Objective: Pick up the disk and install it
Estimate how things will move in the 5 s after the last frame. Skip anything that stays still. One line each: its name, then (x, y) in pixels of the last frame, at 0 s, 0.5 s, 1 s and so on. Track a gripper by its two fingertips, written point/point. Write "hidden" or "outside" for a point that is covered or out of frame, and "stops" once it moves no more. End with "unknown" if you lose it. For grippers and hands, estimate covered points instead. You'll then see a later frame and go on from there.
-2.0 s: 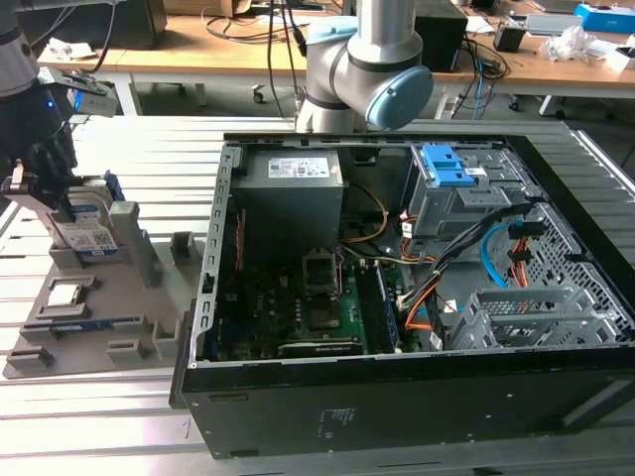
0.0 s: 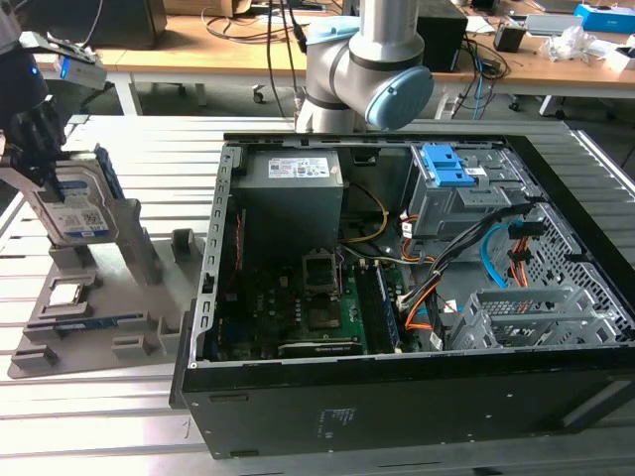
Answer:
hard drive in blue caddy: (71, 198) (67, 190) (64, 182) (61, 176) (58, 167) (55, 158) (52, 150) (46, 137) (41, 124) (34, 108) (26, 93)
gripper: (59, 189)/(53, 203) (53, 177)/(46, 192) (48, 169)/(41, 183) (45, 163)/(37, 177) (41, 156)/(33, 170) (38, 149)/(29, 163) (30, 135)/(21, 149) (23, 123)/(14, 136) (15, 108)/(4, 121) (5, 91)/outside outside

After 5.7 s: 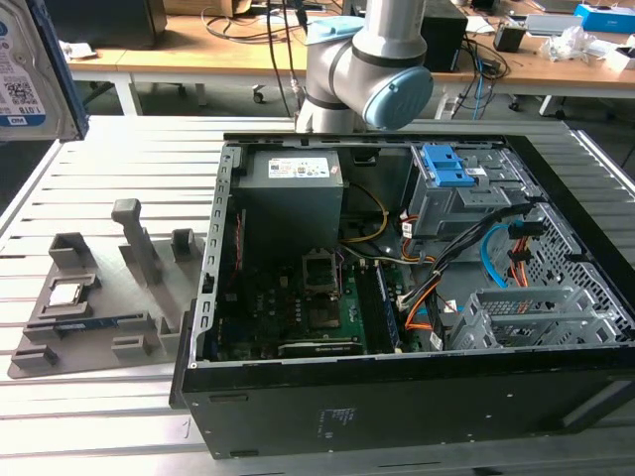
hard drive in blue caddy: (16, 70) (22, 70) (36, 70) (54, 70) (70, 70) (82, 70) (97, 71) (114, 71) (131, 71) (148, 71) (166, 71)
gripper: outside outside (1, 44)/outside (27, 44)/(15, 54) (43, 44)/(32, 55) (57, 44)/(46, 55) (71, 45)/(61, 55) (86, 45)/(77, 55) (105, 45)/(97, 56) (130, 46)/(124, 56) (154, 46)/(149, 57)

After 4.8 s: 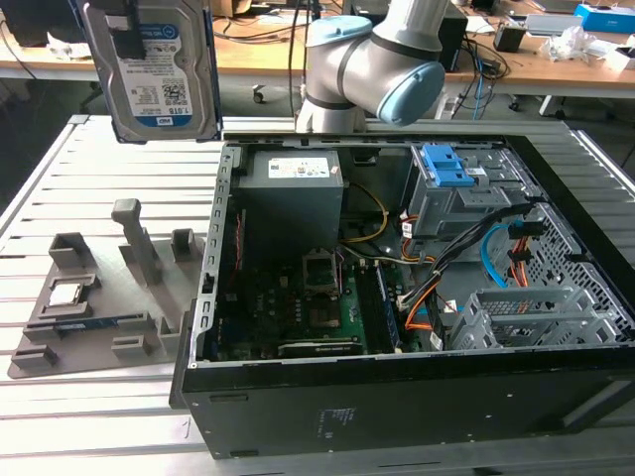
hard drive in blue caddy: (158, 71) (178, 71) (195, 71) (212, 71) (231, 72) (253, 72) (277, 72) (311, 72) (314, 72) (313, 67) (313, 66)
gripper: (143, 46)/(137, 56) (162, 46)/(157, 57) (180, 47)/(177, 57) (197, 47)/(195, 58) (218, 48)/(217, 58) (242, 48)/(242, 59) (267, 49)/(268, 59) (300, 50)/(303, 60) (302, 48)/(305, 59) stops

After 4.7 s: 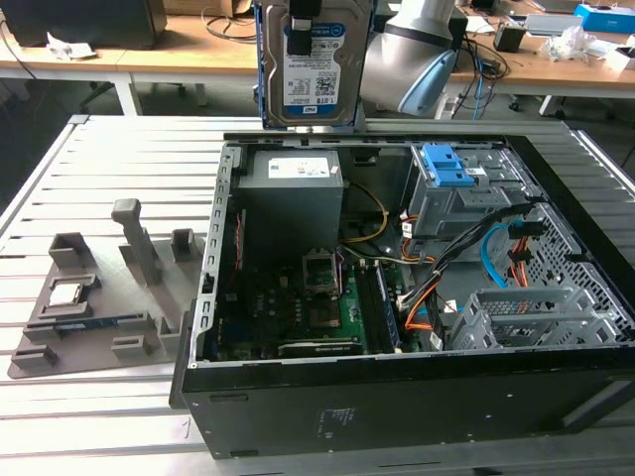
hard drive in blue caddy: (313, 65) (314, 67) (315, 68) (316, 70) (316, 73) (317, 75) (317, 79) (318, 82) (318, 86) (319, 89) (320, 92)
gripper: (301, 41)/(303, 54) (304, 45)/(305, 57) (304, 45)/(305, 57) (304, 45)/(305, 57) (305, 48)/(306, 61) (305, 51)/(306, 64) (306, 55)/(307, 68) (306, 58)/(307, 71) (307, 61)/(308, 74) (307, 65)/(309, 79) (308, 68)/(309, 82)

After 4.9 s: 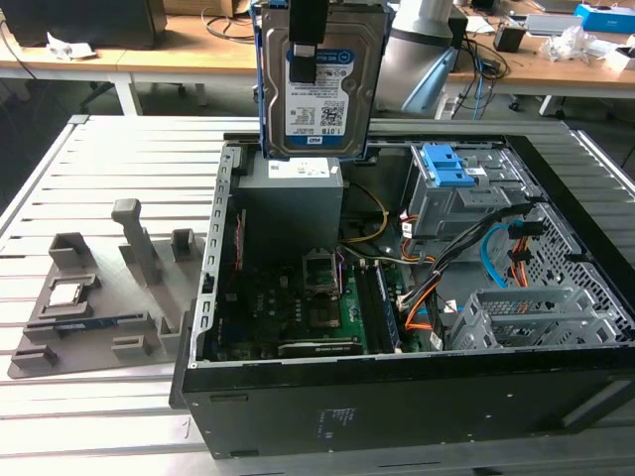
hard drive in blue caddy: (319, 91) (320, 95) (320, 99) (321, 103) (323, 108) (323, 111) (324, 115) (324, 118) (325, 122) (325, 126) (326, 130)
gripper: (308, 67)/(309, 81) (309, 71)/(310, 86) (309, 75)/(311, 91) (310, 78)/(311, 94) (310, 82)/(312, 98) (311, 86)/(313, 102) (312, 90)/(314, 107) (312, 93)/(314, 110) (313, 96)/(315, 113) (313, 99)/(315, 117) (314, 103)/(316, 121)

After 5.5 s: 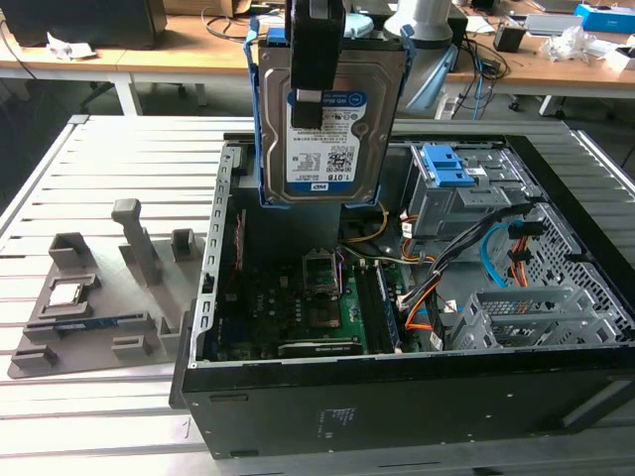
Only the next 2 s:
hard drive in blue caddy: (326, 134) (327, 139) (327, 142) (328, 146) (329, 150)
gripper: (315, 107)/(317, 126) (316, 111)/(318, 131) (316, 115)/(318, 135) (317, 118)/(319, 139) (317, 122)/(320, 143)

